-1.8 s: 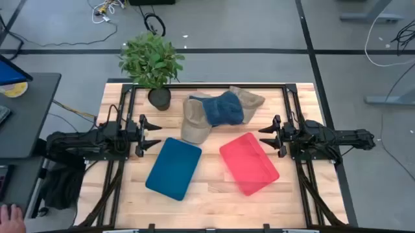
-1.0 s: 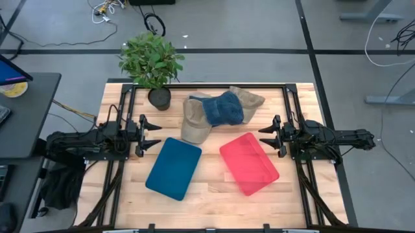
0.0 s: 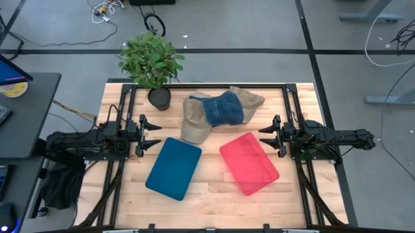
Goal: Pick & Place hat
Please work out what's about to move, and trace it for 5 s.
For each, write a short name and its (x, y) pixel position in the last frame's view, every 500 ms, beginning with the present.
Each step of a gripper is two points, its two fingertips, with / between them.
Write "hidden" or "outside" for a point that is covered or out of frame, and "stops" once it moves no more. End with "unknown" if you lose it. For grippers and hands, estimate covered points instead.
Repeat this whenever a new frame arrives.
robot's left gripper: (162, 129)/(162, 141) (162, 129)/(162, 141) (162, 129)/(162, 141) (159, 123)/(158, 134) (145, 101)/(146, 111) (160, 92)/(162, 102) (158, 85)/(158, 94) (159, 81)/(161, 88) (160, 87)/(166, 94) stops
robot's right gripper: (259, 140)/(258, 132) (259, 140)/(258, 132) (260, 139)/(258, 131) (270, 123)/(269, 115) (291, 114)/(287, 106) (294, 100)/(291, 92) (304, 88)/(299, 80) (271, 91)/(271, 84) (254, 90)/(257, 84) (244, 102)/(249, 96) (242, 100)/(247, 93)

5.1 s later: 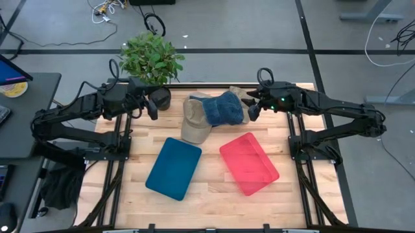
blue denim cap: (223, 109) (223, 109) (223, 109) (223, 109) (223, 109) (222, 108) (221, 108) (220, 108) (219, 102) (239, 102) (249, 118)
robot's left gripper: (162, 87)/(170, 96) (175, 98)/(182, 107) (181, 103)/(186, 111) stops
robot's right gripper: (241, 100)/(247, 94) (238, 106)/(247, 100) (241, 115)/(250, 112) (237, 112)/(245, 112) (238, 114)/(245, 114) (233, 113)/(239, 114) (232, 112)/(236, 113) (235, 112)/(235, 112) (233, 98)/(233, 98) (245, 88)/(245, 88) (251, 101)/(251, 101)

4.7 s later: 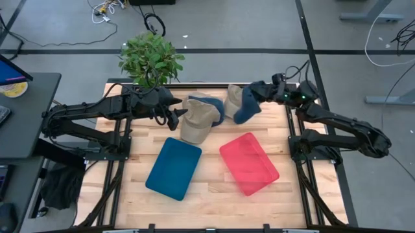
blue denim cap: (248, 103) (249, 127) (251, 149) (258, 160) (252, 167) (245, 162) (243, 160) stops
robot's right gripper: (249, 87)/(249, 87) (251, 112)/(251, 112) (255, 141)/(255, 141) (257, 152)/(257, 152) (257, 159)/(257, 159) (254, 154)/(254, 154) (251, 149)/(251, 149) (244, 145)/(244, 145) (243, 146)/(243, 146) (243, 146)/(243, 143) (241, 145)/(242, 141)

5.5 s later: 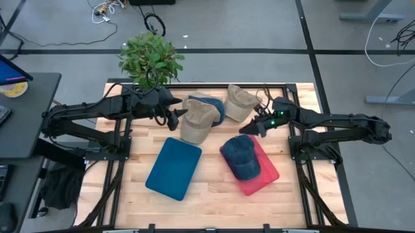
tan cap: (241, 103) (241, 103) (241, 103) (241, 103) (241, 103) (241, 103) (241, 103) (241, 99) (241, 94) (236, 110) (225, 129)
robot's left gripper: (182, 101)/(187, 110) (182, 101)/(187, 110) (182, 101)/(187, 110) (182, 101)/(187, 110) (182, 102)/(187, 110) (182, 102)/(187, 110) (182, 101)/(187, 110) (182, 102)/(187, 110) (185, 99)/(190, 107) (190, 99)/(194, 107) (196, 102)/(197, 105)
robot's right gripper: (239, 131)/(239, 130) (242, 94)/(242, 93) (247, 90)/(249, 90) (249, 92)/(256, 90) (251, 94)/(262, 93) (251, 101)/(262, 101) (254, 102)/(259, 102) (258, 98)/(258, 98) (257, 80)/(257, 80) (246, 97)/(246, 97) (235, 115)/(235, 115)

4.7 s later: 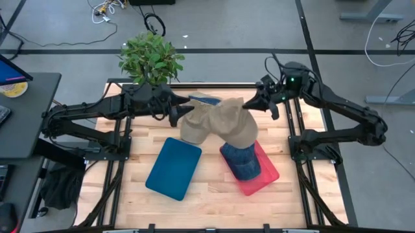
tan cap: (233, 122) (220, 134) (214, 139) (212, 139) (204, 142) (194, 164) (181, 167) (174, 165) (173, 168) (171, 177) (173, 178)
robot's left gripper: (190, 100)/(194, 107) (198, 106)/(199, 109) (205, 129)/(205, 132) (207, 130)/(206, 133) (200, 141)/(200, 141) (186, 160)/(186, 160) (172, 168)/(172, 168) (166, 166)/(166, 166) (163, 169)/(163, 170) (156, 178)/(155, 178) (162, 179)/(162, 179)
robot's right gripper: (243, 107)/(243, 107) (230, 119)/(230, 119) (223, 124)/(223, 124) (223, 124)/(223, 124) (225, 126)/(223, 124) (229, 131)/(224, 126) (228, 131)/(224, 126) (226, 128)/(223, 123) stops

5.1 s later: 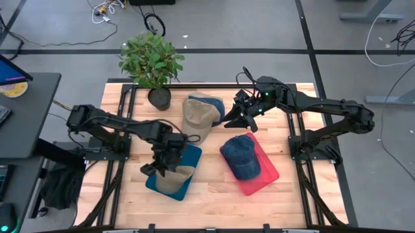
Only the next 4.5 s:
tan cap: (174, 178) (176, 174) (178, 170) (180, 166) stops
robot's left gripper: (164, 176)/(164, 176) (172, 160)/(172, 160) (172, 152)/(172, 153) (182, 151)/(181, 151) (184, 150)/(184, 151) (187, 149)/(186, 151) (190, 145)/(190, 152) (189, 146)/(191, 154) (197, 145)/(199, 152) (198, 130)/(199, 139)

